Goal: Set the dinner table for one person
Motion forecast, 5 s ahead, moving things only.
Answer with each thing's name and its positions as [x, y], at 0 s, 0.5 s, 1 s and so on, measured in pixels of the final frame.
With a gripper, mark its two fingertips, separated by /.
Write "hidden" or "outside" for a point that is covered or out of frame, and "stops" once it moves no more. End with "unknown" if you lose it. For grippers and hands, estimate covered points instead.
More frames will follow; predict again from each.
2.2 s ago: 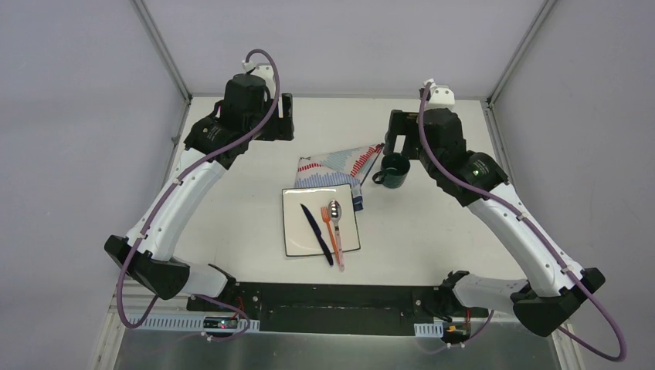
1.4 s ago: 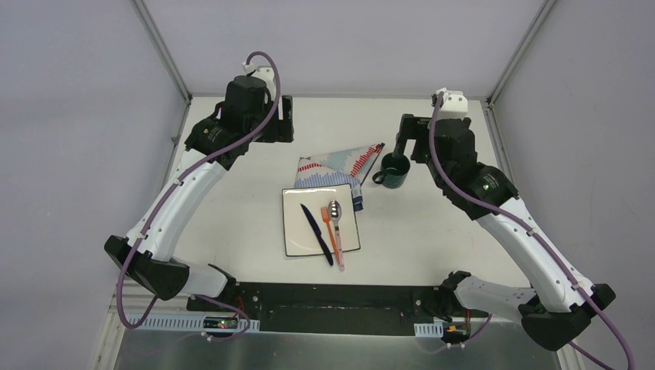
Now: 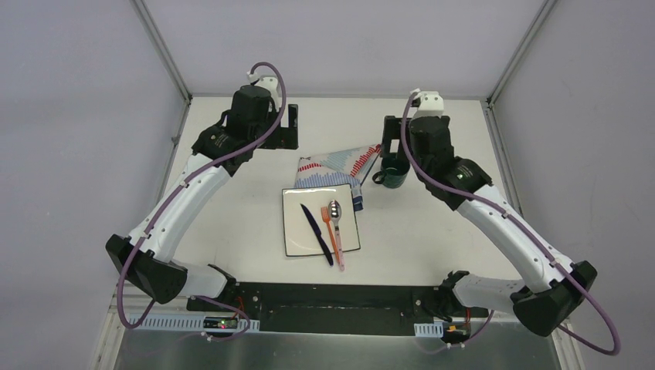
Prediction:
dark green mug: [393, 171] [393, 171] [393, 171] [393, 171] [395, 170] [407, 168] [427, 161] [433, 156] stops
robot's left gripper: [276, 132]/[302, 133] [276, 136]/[301, 137] [270, 134]/[296, 135] [269, 134]/[294, 135] [269, 135]/[294, 136] [270, 136]/[295, 137] [273, 138]/[297, 139] [273, 138]/[298, 140] [273, 132]/[299, 134] [292, 147]/[293, 147] [293, 180]/[300, 181]
robot's right gripper: [387, 137]/[421, 136] [376, 147]/[407, 145] [377, 153]/[405, 152] [377, 162]/[395, 162] [383, 166]/[385, 166] [399, 162]/[399, 162] [423, 154]/[423, 154] [423, 149]/[428, 150] [418, 136]/[434, 140] [377, 163]/[389, 164] [358, 194]/[369, 194]

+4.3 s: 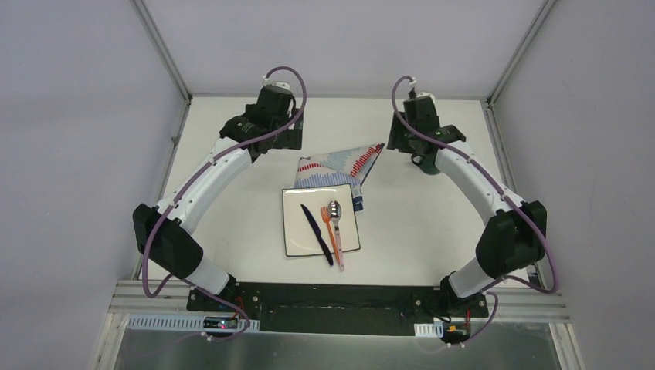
robot's left gripper: [276, 136]/[300, 137] [298, 169]/[298, 169] [283, 200]/[299, 201] [289, 218]/[304, 219] [303, 224]/[304, 224] [295, 215]/[307, 215] [293, 225]/[305, 223] [278, 204]/[292, 196] [273, 167]/[287, 157] [300, 137]/[311, 127] [277, 175]/[286, 163]
robot's right gripper: [392, 143]/[409, 145] [366, 183]/[372, 183] [353, 209]/[365, 208] [357, 218]/[371, 217] [358, 223]/[372, 222] [359, 224]/[372, 224] [363, 225]/[376, 226] [363, 224]/[376, 225] [364, 223]/[376, 224] stops

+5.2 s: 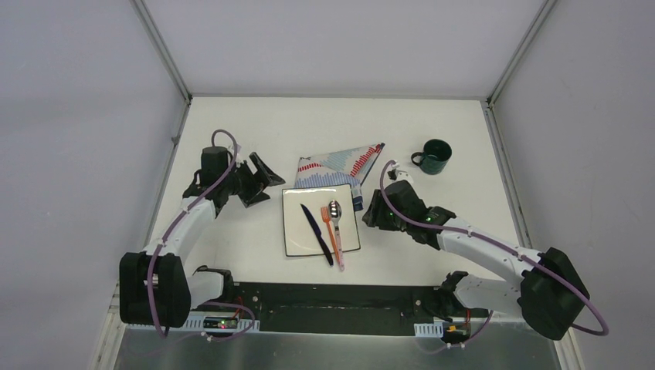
white square plate: [320, 220] [320, 220] [320, 220] [320, 220] [320, 215] [316, 211] [312, 210] [304, 208] [294, 207] [289, 206] [288, 207]
patterned cloth placemat: [336, 174] [336, 174] [336, 174] [336, 174] [334, 170] [331, 167] [326, 165] [318, 163] [312, 162] stops
dark blue knife: [317, 234] [317, 234] [317, 234] [317, 234] [320, 229] [320, 223] [317, 220] [312, 218] [302, 217] [297, 217] [297, 217]
orange fork: [332, 233] [332, 233] [332, 233] [332, 233] [332, 228] [330, 223] [326, 220] [320, 218] [311, 216] [306, 216] [305, 216]
pink-handled spoon: [338, 232] [338, 232] [338, 232] [338, 232] [339, 226] [336, 221] [332, 218] [326, 216] [317, 214] [311, 214] [310, 214]
robot's left gripper: [277, 189]/[286, 177] [278, 221]/[287, 208] [295, 223]/[305, 212] [296, 221]/[305, 211] [298, 219]/[298, 219] [297, 214]/[297, 214] [290, 214]/[290, 214] [286, 215]/[286, 215] [273, 214]/[273, 214] stops
robot's right gripper: [364, 217]/[377, 219] [361, 217]/[374, 219] [360, 221]/[372, 223] [347, 220]/[358, 222] [341, 211]/[350, 214] [345, 206]/[348, 206] [341, 203]/[341, 203] [335, 200]/[335, 200] [322, 197]/[322, 197] stops

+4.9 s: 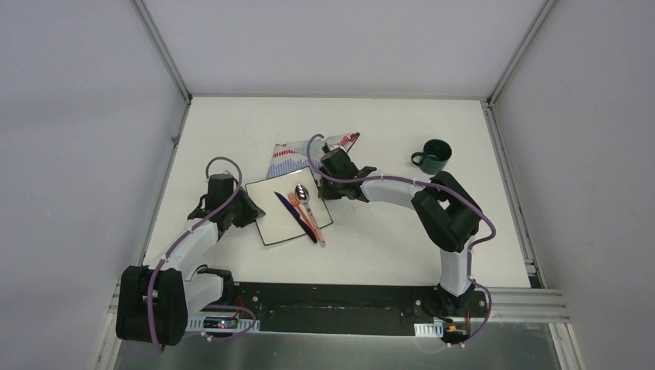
white square plate: [289, 206] [287, 208] [285, 209] [285, 210] [284, 211] [282, 214] [280, 217] [278, 219] [276, 222] stops
patterned cloth placemat: [309, 162] [308, 163] [306, 164] [305, 165] [304, 166] [302, 167] [300, 169] [298, 171] stops
dark blue knife: [297, 217] [296, 218] [295, 219] [295, 220] [294, 221] [292, 223] [290, 225] [289, 227] [290, 230] stops
orange fork: [305, 216] [304, 217] [303, 218] [303, 219] [302, 220] [300, 222] [298, 224] [297, 226] stops
pink-handled spoon: [310, 214] [309, 214] [308, 215] [308, 216] [307, 217] [305, 219] [304, 221] [303, 223] stops
robot's left gripper: [269, 212]/[269, 212] [269, 213]/[269, 213] [267, 219]/[270, 217] [267, 219]/[273, 213] [267, 221]/[273, 216] [261, 228]/[269, 221] [263, 229]/[273, 221] [257, 232]/[270, 224] [257, 234]/[271, 226] [258, 237]/[275, 228] [258, 238]/[280, 230]
robot's right gripper: [319, 197]/[319, 197] [319, 197]/[319, 197] [316, 198]/[316, 198] [315, 198]/[316, 198] [315, 198]/[315, 198] [309, 204]/[309, 204] [309, 203]/[309, 203] [307, 209]/[307, 209] stops

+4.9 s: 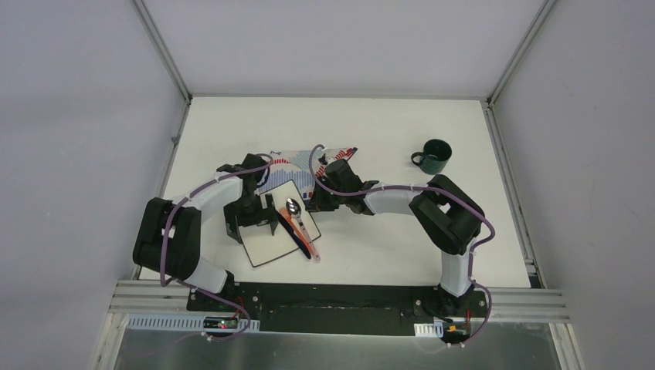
white square plate: [274, 224] [274, 224] [274, 224] [273, 225] [273, 225] [273, 225] [277, 223] [288, 216] [297, 210] stops
patterned cloth placemat: [297, 175] [297, 175] [297, 175] [298, 176] [298, 177] [298, 177] [302, 175] [316, 168] [326, 164] [331, 163] [332, 163]
dark blue knife: [293, 233] [293, 233] [293, 233] [289, 236] [288, 236] [288, 236] [290, 235] [297, 231] [305, 225] stops
orange fork: [297, 231] [298, 232] [298, 233] [294, 236] [294, 236] [294, 236] [296, 236] [302, 234] [309, 228] stops
pink-handled spoon: [302, 227] [303, 227] [304, 228] [301, 233] [300, 234] [300, 234] [302, 234] [308, 234] [315, 228] stops
robot's left gripper: [258, 238]/[280, 230] [261, 239]/[285, 234] [262, 231]/[286, 226] [257, 215]/[280, 209] [267, 201]/[289, 194] [268, 195]/[291, 189] [271, 192]/[293, 187] [274, 193]/[296, 187] [275, 194]/[297, 190] [279, 191]/[302, 188] [310, 186]/[310, 186]
robot's right gripper: [306, 209]/[306, 209] [306, 210]/[306, 210] [307, 210]/[307, 210] [315, 216]/[318, 215] [322, 195]/[333, 195] [314, 192]/[319, 193] [319, 190]/[319, 190] [339, 178]/[339, 178] [354, 174]/[354, 174] [349, 169]/[358, 171] [351, 153]/[352, 153]

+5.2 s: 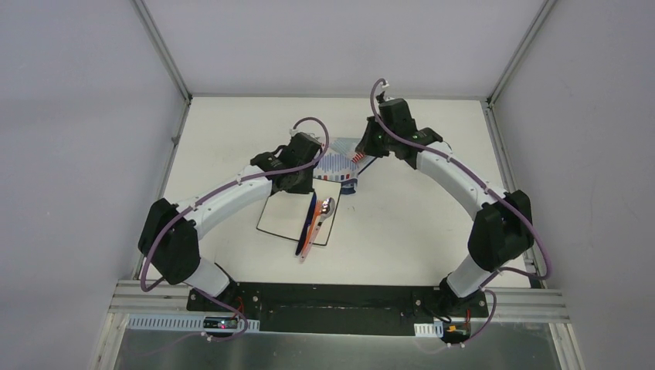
white square plate: [300, 207] [300, 207] [300, 207] [300, 207] [297, 206] [292, 204] [283, 201] [264, 194] [253, 190] stops
patterned cloth placemat: [333, 163] [333, 163] [333, 163] [333, 163] [331, 162] [329, 162] [324, 161] [316, 161] stops
dark blue knife: [307, 223] [307, 223] [307, 223] [307, 223] [304, 222] [300, 220] [289, 216] [267, 208] [252, 203] stops
orange fork: [311, 226] [311, 226] [311, 226] [311, 226] [308, 225] [304, 223] [293, 219] [272, 211] [256, 206] stops
pink-handled spoon: [317, 226] [317, 226] [317, 226] [317, 226] [314, 225] [309, 224] [298, 220] [276, 211] [261, 207] stops
robot's left gripper: [315, 189]/[315, 189] [338, 213]/[338, 213] [349, 211]/[349, 211] [353, 216]/[353, 216] [355, 216]/[355, 216] [343, 210]/[343, 210] [325, 200]/[325, 200] [306, 192]/[306, 192] [294, 190]/[294, 190] [292, 189]/[292, 189] [304, 192]/[304, 192]
robot's right gripper: [358, 149]/[358, 149] [363, 158]/[363, 158] [361, 164]/[361, 164] [362, 168]/[362, 168] [368, 170]/[368, 170] [364, 170]/[364, 170] [361, 170]/[361, 170] [357, 172]/[357, 172] [354, 174]/[354, 174] [352, 176]/[352, 176] [349, 177]/[349, 177]

